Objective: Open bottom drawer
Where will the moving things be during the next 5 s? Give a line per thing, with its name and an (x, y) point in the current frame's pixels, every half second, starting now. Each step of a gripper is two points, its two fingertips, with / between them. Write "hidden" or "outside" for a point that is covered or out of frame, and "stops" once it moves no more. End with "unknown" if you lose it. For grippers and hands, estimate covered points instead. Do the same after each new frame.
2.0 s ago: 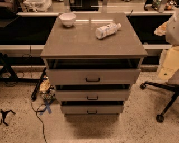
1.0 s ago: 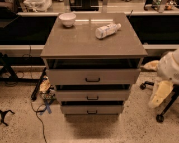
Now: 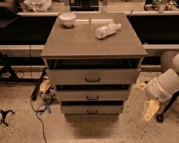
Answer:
robot gripper with yellow fingers: (135, 87)/(145, 120) (130, 92)/(142, 123) (126, 97)/(139, 126) (123, 101)/(135, 129) (119, 106)/(131, 132) (116, 109)/(127, 134) (115, 109)/(124, 134) (114, 108)/(122, 133) (112, 108)/(120, 132) (110, 107)/(117, 130) (107, 105)/(114, 128)

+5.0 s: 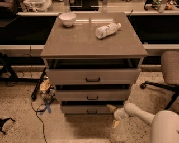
gray drawer with black handle: (92, 107) (92, 107) (92, 107) (92, 107) (92, 108) (92, 109) (92, 112) (92, 115) stops
robot gripper with yellow fingers: (107, 105)/(114, 128) (108, 104)/(112, 126) (108, 103)/(110, 124) (107, 102)/(108, 121) (107, 104)/(107, 118) (106, 106)/(107, 114) (107, 111)/(108, 118) (110, 119)/(110, 125) (110, 119)/(110, 125) (110, 119)/(110, 125) (110, 115)/(111, 130)

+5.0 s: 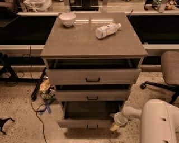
gray drawer with black handle: (92, 115) (92, 115) (92, 115) (92, 116) (92, 118) (92, 120) stops
robot gripper with yellow fingers: (110, 115)/(111, 130) (110, 111)/(113, 135) (110, 111)/(113, 135) (112, 117)/(114, 135) (113, 122)/(114, 135) (114, 127)/(115, 135) (115, 129)/(116, 137) (115, 129)/(116, 138) (115, 129)/(116, 140) (114, 128)/(116, 142) (110, 126)/(115, 142)

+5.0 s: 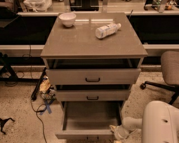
robot gripper with yellow fingers: (110, 126)/(115, 142) (109, 130)/(115, 142) (110, 132)/(116, 142) (111, 134)/(116, 142) (111, 134)/(116, 142) (111, 134)/(116, 142) (111, 134)/(116, 142) (111, 134)/(116, 142) (110, 134)/(116, 142) (110, 129)/(117, 142) (108, 126)/(116, 142)

